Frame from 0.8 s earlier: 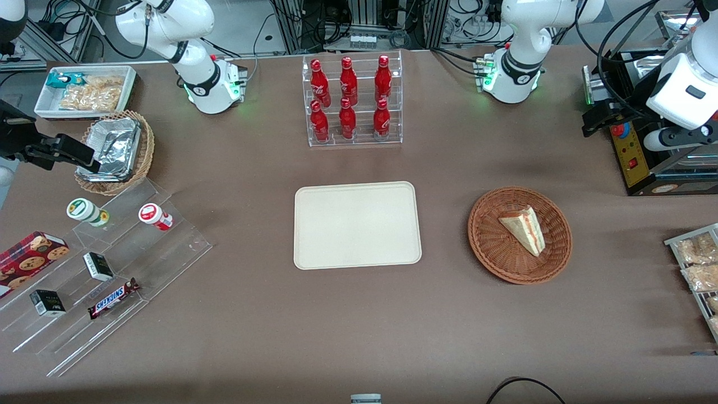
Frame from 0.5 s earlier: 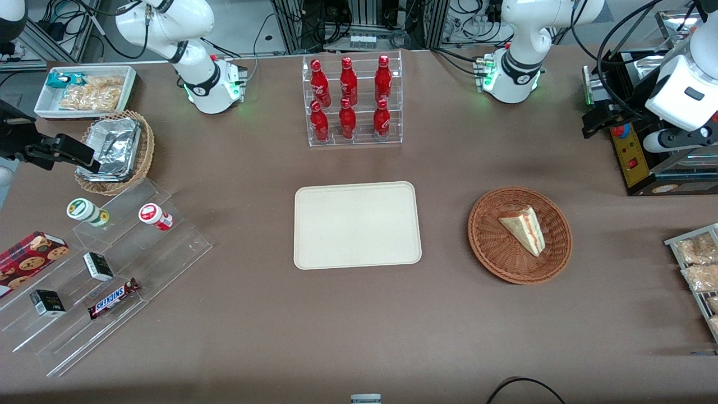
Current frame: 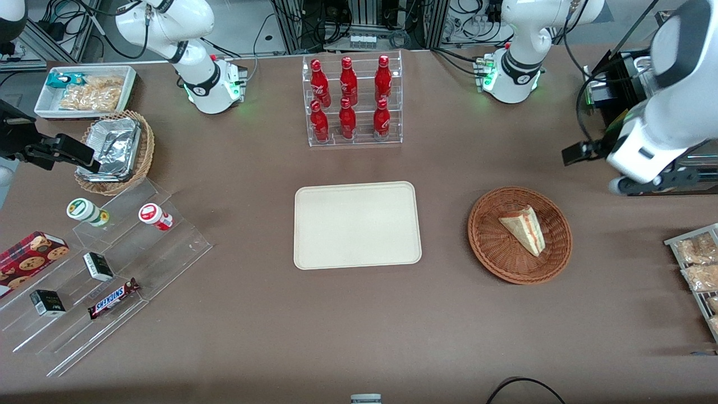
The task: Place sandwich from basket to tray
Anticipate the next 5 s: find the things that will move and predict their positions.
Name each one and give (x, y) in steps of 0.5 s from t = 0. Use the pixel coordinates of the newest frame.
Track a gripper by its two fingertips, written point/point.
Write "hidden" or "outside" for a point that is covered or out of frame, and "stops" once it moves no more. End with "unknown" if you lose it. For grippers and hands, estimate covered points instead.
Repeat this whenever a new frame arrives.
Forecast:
wrapped triangular sandwich: (524, 229) (524, 229) (524, 229) (524, 229) (524, 229) (524, 229) (524, 229) (521, 228) (482, 224) (425, 229) (382, 229)
gripper: (567, 161)/(609, 154) (543, 193)/(579, 188) (529, 204)/(562, 199) (528, 214)/(556, 201) (517, 223)/(536, 202) (510, 227)/(528, 207) (514, 224)/(522, 215) (517, 218)/(520, 215) (475, 204)/(479, 202) (419, 213)/(423, 211) (375, 212)/(379, 211)

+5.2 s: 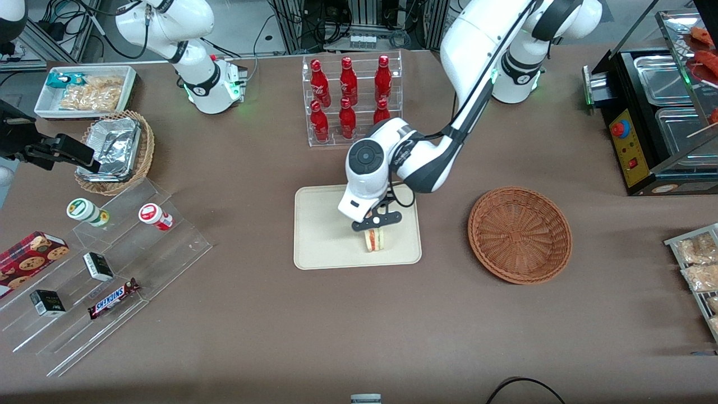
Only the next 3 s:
gripper: (369, 211)/(373, 210) (358, 210)/(363, 208) (346, 214)/(366, 209) (371, 218)/(402, 205) (441, 226)/(474, 212) (484, 218)/(520, 206) (523, 198)/(562, 189)

